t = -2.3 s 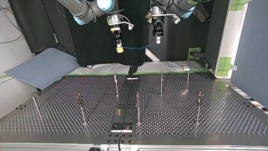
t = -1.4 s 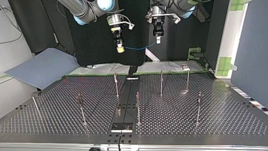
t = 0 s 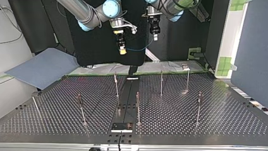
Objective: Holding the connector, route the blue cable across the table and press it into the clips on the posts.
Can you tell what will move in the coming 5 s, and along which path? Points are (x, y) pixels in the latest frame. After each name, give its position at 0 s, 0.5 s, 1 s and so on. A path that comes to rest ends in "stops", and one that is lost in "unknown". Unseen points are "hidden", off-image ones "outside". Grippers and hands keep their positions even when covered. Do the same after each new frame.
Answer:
blue cable with connector: (154, 43) (157, 44) (164, 50) (170, 55) (176, 61) (182, 66) (184, 73) (187, 80) (189, 86) (189, 87) (190, 88)
robot's left gripper: (155, 40) (160, 43) (168, 52) (186, 61) (193, 64) (206, 71) (204, 79) (216, 88) (213, 94) (214, 98) (220, 107)
robot's right gripper: (123, 51) (125, 52) (130, 57) (138, 55) (143, 60) (146, 67) (152, 76) (157, 86) (160, 92) (158, 91) (157, 93)

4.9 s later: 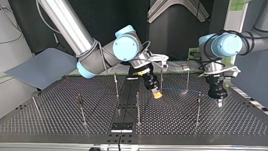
blue cable with connector: (190, 88) (189, 92) (188, 92) (188, 93) (188, 91) (188, 92) (187, 92) stops
robot's left gripper: (221, 106) (219, 112) (218, 107) (218, 96) (211, 88) (209, 84) (198, 85) (193, 92) (190, 101) (189, 106) (191, 106)
robot's right gripper: (158, 92) (155, 95) (155, 96) (155, 97) (155, 98) (155, 99) (154, 99) stops

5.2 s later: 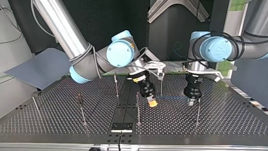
blue cable with connector: (186, 93) (190, 89) (186, 83) (185, 77) (184, 76) (182, 78) (181, 80) (179, 81) (178, 82) (178, 81) (178, 79)
robot's left gripper: (192, 105) (188, 93) (180, 82) (177, 77) (173, 72) (171, 72) (170, 79) (172, 86) (175, 86) (175, 80) (173, 74)
robot's right gripper: (153, 100) (154, 94) (151, 85) (146, 75) (143, 71) (141, 69) (139, 74) (134, 77) (132, 78) stops

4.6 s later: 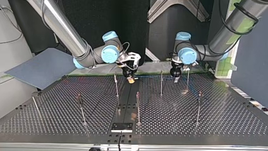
blue cable with connector: (178, 80) (177, 78) (177, 76) (177, 76) (176, 76) (176, 77) (176, 77) (175, 77) (174, 77) (173, 77) (170, 78)
robot's left gripper: (174, 79) (172, 73) (165, 70) (153, 70) (150, 74) (149, 78) (149, 84) (149, 83) (150, 81) (151, 81) (149, 84)
robot's right gripper: (132, 78) (131, 79) (129, 80) (127, 81) (127, 81) (127, 81) (126, 81) (126, 81) (125, 82) (122, 84) (116, 85)

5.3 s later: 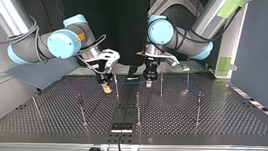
blue cable with connector: (167, 79) (167, 81) (167, 83) (165, 88) (162, 95) (160, 96) (159, 93) (159, 90) (158, 86) (157, 85) (157, 84)
robot's left gripper: (149, 86) (149, 95) (151, 97) (152, 105) (156, 116) (158, 113) (158, 109) (154, 99) (148, 93) (136, 89) (122, 88)
robot's right gripper: (110, 86) (110, 86) (111, 87) (107, 93) (103, 99) (101, 103) (101, 103) (100, 103) (100, 103) (96, 104) (96, 103)

